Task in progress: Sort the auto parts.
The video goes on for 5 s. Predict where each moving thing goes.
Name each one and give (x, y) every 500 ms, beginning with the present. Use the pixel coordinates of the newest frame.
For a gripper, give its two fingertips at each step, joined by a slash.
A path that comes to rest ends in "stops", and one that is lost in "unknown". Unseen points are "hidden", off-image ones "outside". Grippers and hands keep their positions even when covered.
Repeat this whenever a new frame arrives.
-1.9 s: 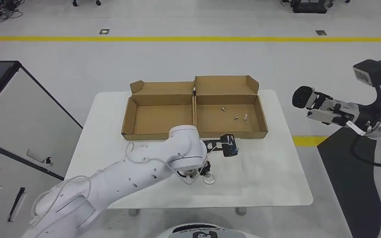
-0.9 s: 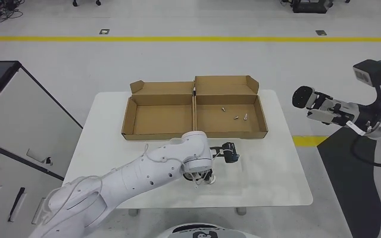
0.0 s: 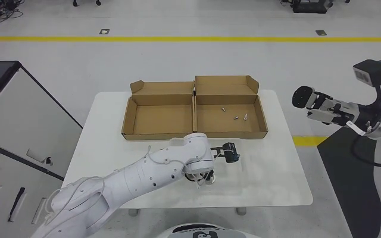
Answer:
silver metal ring: (209, 178) (209, 178) (209, 178) (209, 178) (209, 178) (209, 178) (209, 178) (212, 176) (214, 171) (213, 162) (212, 152)
robot's left gripper: (203, 149)/(210, 184) (201, 151)/(210, 185) (204, 161)/(207, 176) (206, 166)/(209, 180) (206, 167)/(209, 179) (206, 167)/(208, 180) (207, 168)/(208, 179) (210, 173)/(210, 173) (213, 163)/(213, 164) (214, 163)/(214, 163) (212, 149)/(212, 150)

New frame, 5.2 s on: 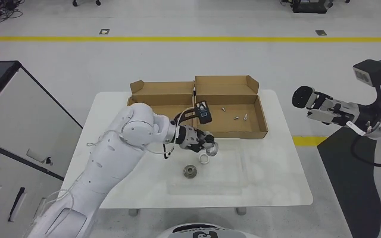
silver metal ring: (212, 149) (215, 140) (210, 131) (204, 127) (163, 116) (120, 99) (125, 94) (139, 99) (134, 91) (158, 98) (157, 89)
robot's left gripper: (212, 145)/(212, 145) (220, 135)/(220, 135) (215, 122)/(215, 123) (214, 121)/(214, 121) (183, 110)/(182, 110) (121, 82)/(120, 82) (173, 89)/(173, 89) (157, 87)/(156, 88) (151, 79)/(150, 80) (172, 88)/(171, 88) (153, 80)/(153, 81)

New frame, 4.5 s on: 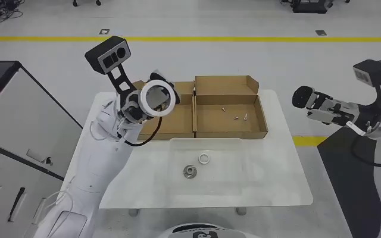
silver metal ring: (158, 98) (157, 89) (156, 79) (164, 82) (173, 85) (179, 89) (176, 99) (173, 109) (172, 116) (174, 120) (177, 122)
robot's left gripper: (172, 88)/(171, 88) (153, 80)/(153, 81) (170, 70)/(169, 70) (201, 59)/(201, 59) (181, 76)/(181, 76) (175, 84)/(175, 84) (169, 94)/(169, 94) (167, 106)/(167, 106) (168, 114)/(168, 114) (167, 111)/(176, 122) (165, 92)/(183, 113)

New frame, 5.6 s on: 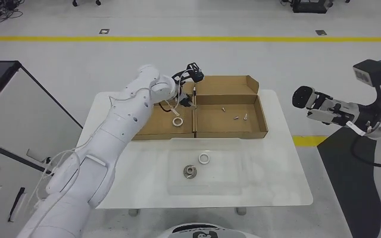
silver metal ring: (204, 159) (204, 159) (204, 159) (204, 159) (204, 159) (204, 159) (204, 159) (204, 159) (204, 159) (203, 160) (203, 167)
robot's left gripper: (179, 84)/(195, 109) (181, 109)/(197, 141) (197, 129)/(208, 164) (198, 139)/(209, 173) (201, 141)/(209, 169) (203, 141)/(207, 167) (202, 145)/(204, 162) (202, 146)/(204, 161) (202, 147)/(204, 160) (202, 148)/(204, 164) (201, 146)/(204, 172)

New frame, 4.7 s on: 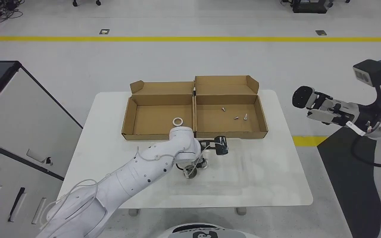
silver metal ring: (202, 164) (204, 169) (204, 169) (204, 169) (204, 169) (204, 169) (212, 163) (220, 146) (217, 123) (212, 101) (208, 80)
robot's left gripper: (201, 147)/(203, 167) (202, 150)/(203, 168) (202, 155)/(203, 169) (202, 158)/(203, 171) (203, 158)/(203, 171) (203, 164)/(203, 165) (209, 159)/(209, 159) (226, 143)/(226, 144) (212, 115)/(212, 116) (219, 88)/(220, 89) (219, 70)/(219, 70)

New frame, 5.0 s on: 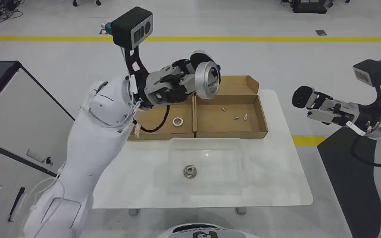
silver metal ring: (208, 80) (120, 67) (176, 73) (151, 62) (129, 54) (161, 62) (133, 61) (150, 63) (195, 83) (189, 95) (180, 98)
robot's left gripper: (219, 70)/(219, 70) (139, 53)/(138, 54) (187, 55)/(187, 55) (166, 50)/(166, 50) (107, 30)/(106, 31) (187, 53)/(187, 53) (142, 46)/(142, 47) (159, 51)/(159, 51) (206, 78)/(206, 78) (187, 91)/(187, 91) (176, 91)/(176, 91)

